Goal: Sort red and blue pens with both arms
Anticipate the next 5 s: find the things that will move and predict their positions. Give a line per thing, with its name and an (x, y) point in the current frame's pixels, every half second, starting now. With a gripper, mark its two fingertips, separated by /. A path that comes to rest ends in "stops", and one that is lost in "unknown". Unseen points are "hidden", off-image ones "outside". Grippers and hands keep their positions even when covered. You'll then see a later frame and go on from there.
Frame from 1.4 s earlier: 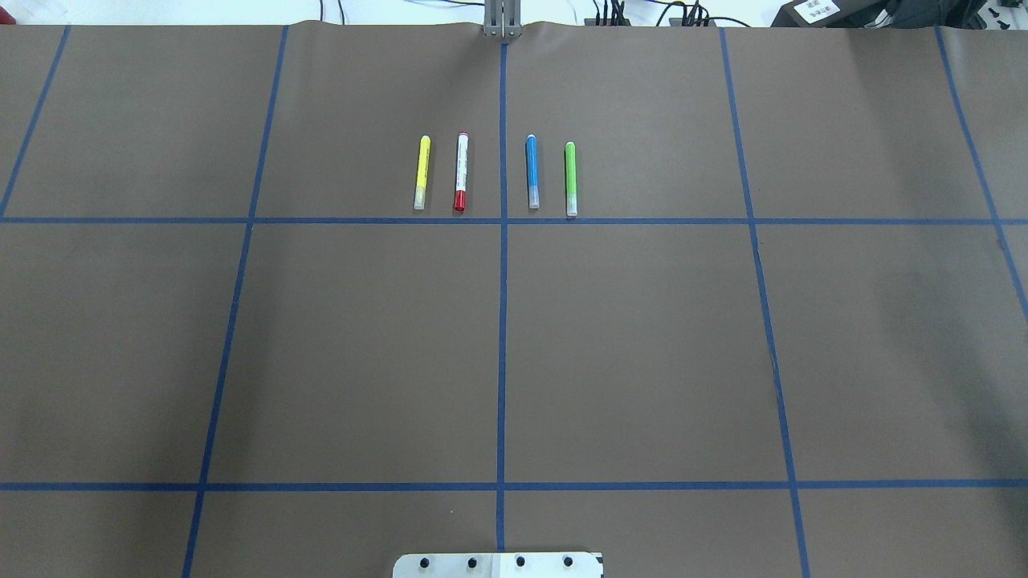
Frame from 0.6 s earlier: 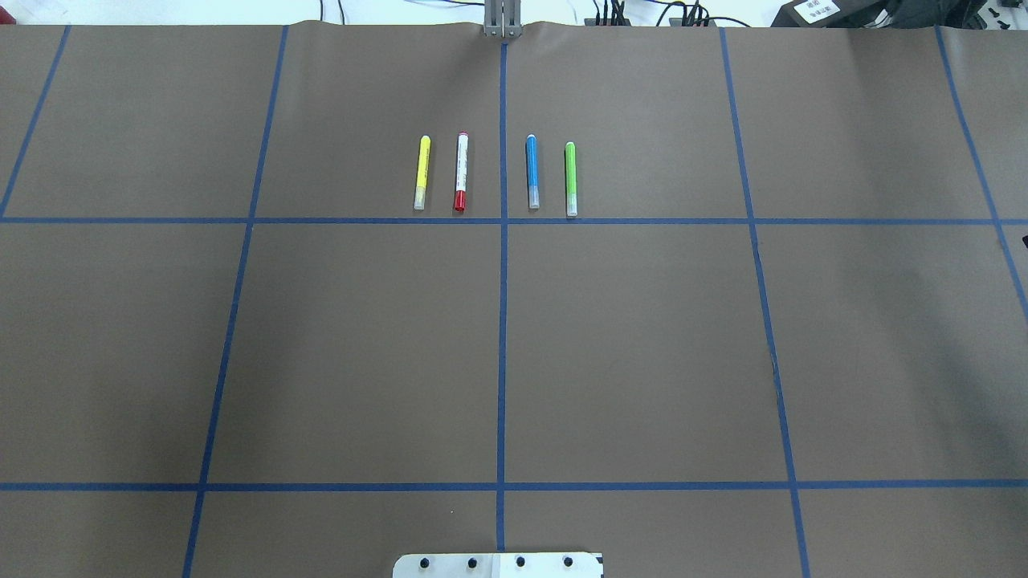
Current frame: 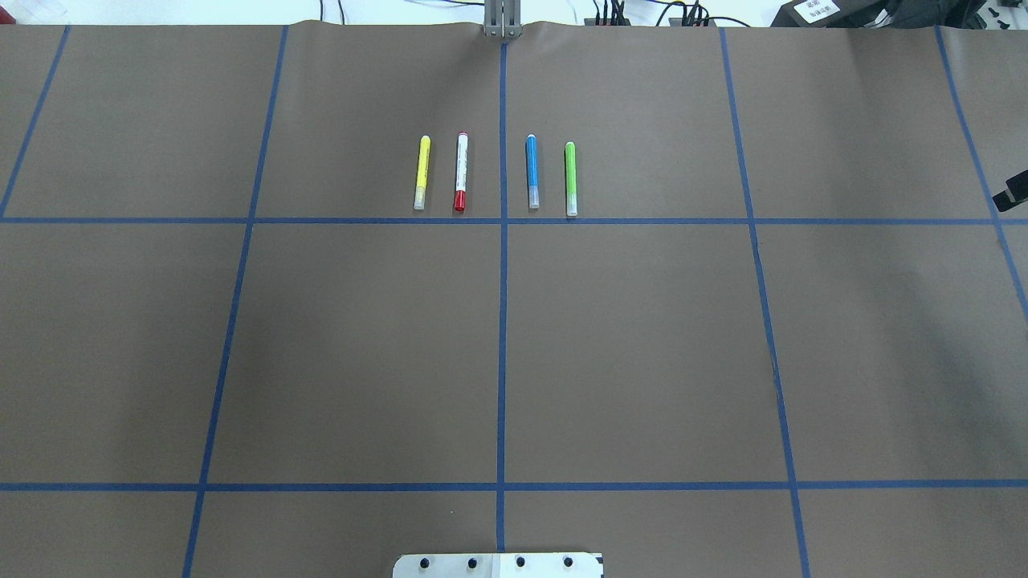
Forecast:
robot's left gripper: outside (142, 90)/(189, 112) (307, 114)/(356, 132) (407, 142)/(463, 148) (447, 180)/(499, 188) (449, 192)/(486, 199) (450, 196)/(476, 200) (455, 195)/(473, 199) (463, 200)/(473, 201) stops
robot's right gripper: (1000, 204)/outside (974, 187)/outside (955, 185)/(1016, 174) (953, 186)/(1014, 175) (950, 189)/(1010, 177) (947, 191)/(1007, 178) stops

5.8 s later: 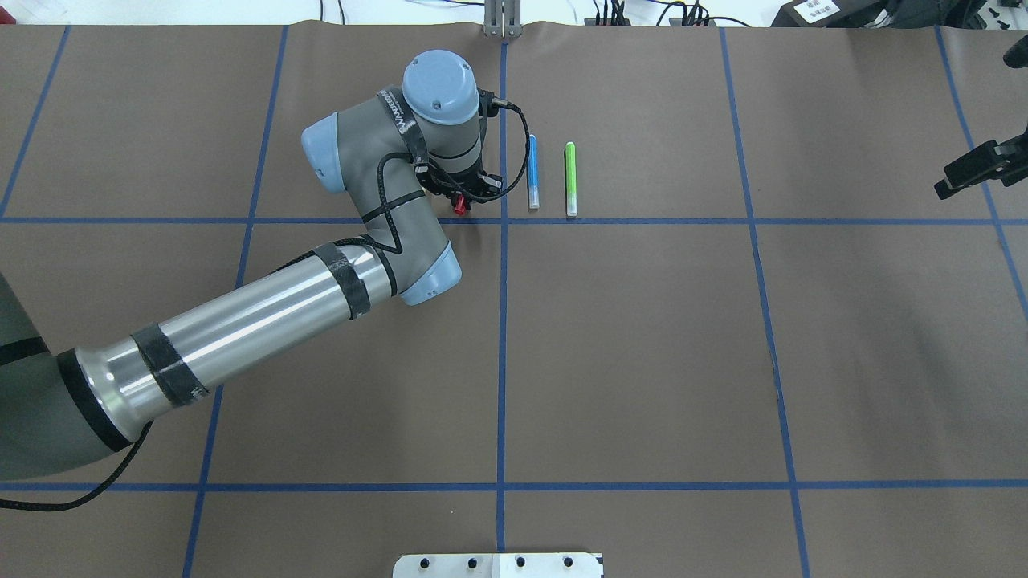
white marker with red cap: (461, 173) (462, 173) (472, 158) (482, 140) (408, 116) (227, 79) hidden hidden hidden hidden hidden
robot's left gripper: (461, 203)/(473, 205) (463, 202)/(473, 204) (468, 199)/(478, 201) (484, 178)/(495, 179) (419, 161)/(431, 164) (210, 114)/(223, 121) outside outside outside outside outside
robot's right gripper: (941, 192)/(1001, 179) (941, 192)/(1001, 180) (941, 192)/(1001, 180) (941, 193)/(1001, 180) (941, 193)/(1001, 180) (941, 192)/(1000, 180) (940, 191)/(999, 178) (937, 188)/(996, 174) (932, 188)/(994, 180) (925, 189)/(987, 184) (919, 185)/(979, 176)

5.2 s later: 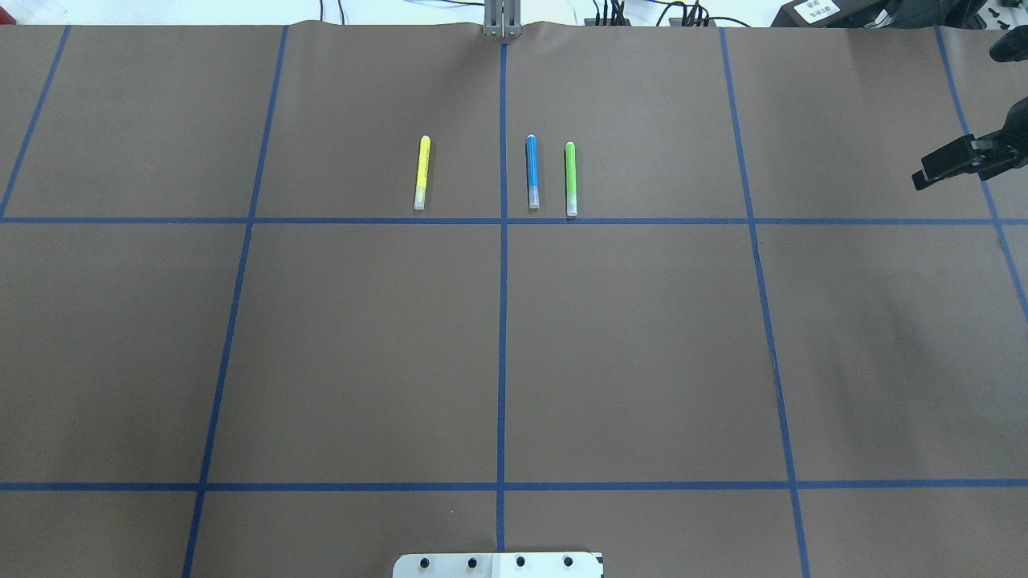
robot's right gripper: (917, 183)/(978, 173) (914, 180)/(975, 169) (913, 180)/(973, 169) (911, 182)/(971, 170) (910, 183)/(971, 171) (911, 185)/(972, 173) (907, 188)/(968, 178) (852, 182)/(913, 179) (732, 183)/(793, 189) (613, 163)/(674, 174) (535, 149)/(593, 157)

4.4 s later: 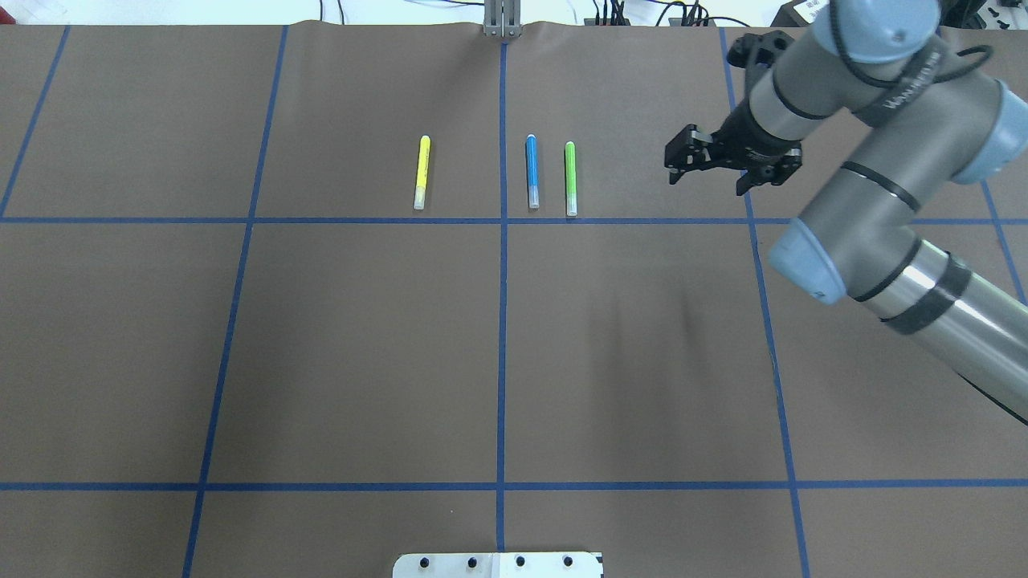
blue pen: (532, 172) (532, 172) (532, 172) (532, 172) (532, 172) (532, 172) (532, 172) (532, 172) (532, 172) (551, 165) (594, 150)
robot's right gripper: (631, 169)/(692, 180) (545, 148)/(603, 156) (511, 165)/(566, 171) (512, 180)/(546, 183) (522, 190)/(541, 192) (522, 199)/(544, 201) (524, 206)/(545, 207) (525, 208)/(544, 209) (526, 209)/(539, 209) (521, 199)/(531, 200) (516, 176)/(527, 177)

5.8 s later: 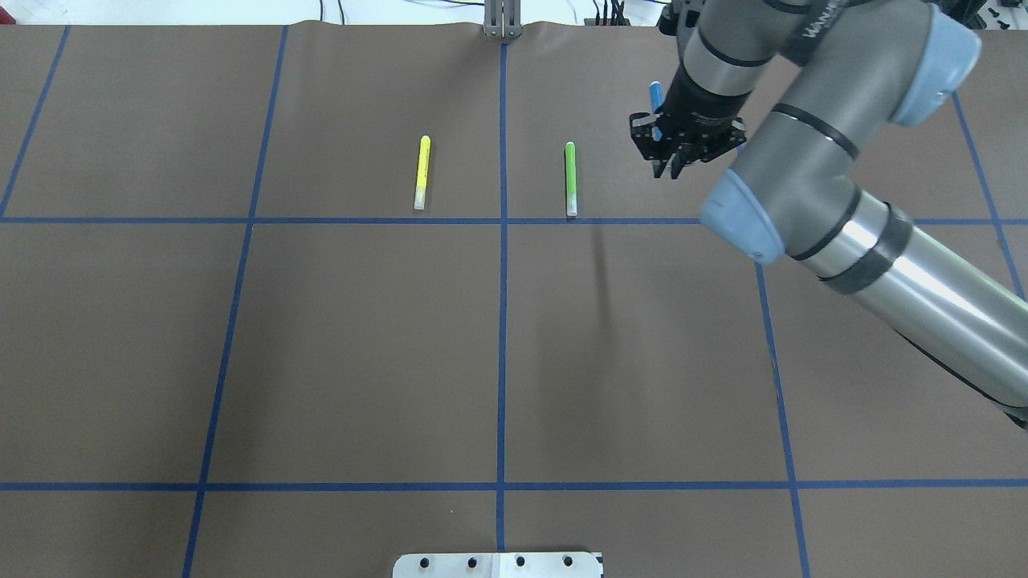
blue pen: (662, 125) (817, 129) (962, 132) hidden hidden hidden hidden hidden hidden hidden hidden
robot's right gripper: (654, 173)/(666, 173) (800, 175)/(813, 173) (1002, 186)/(1015, 182) outside outside outside outside outside outside outside outside

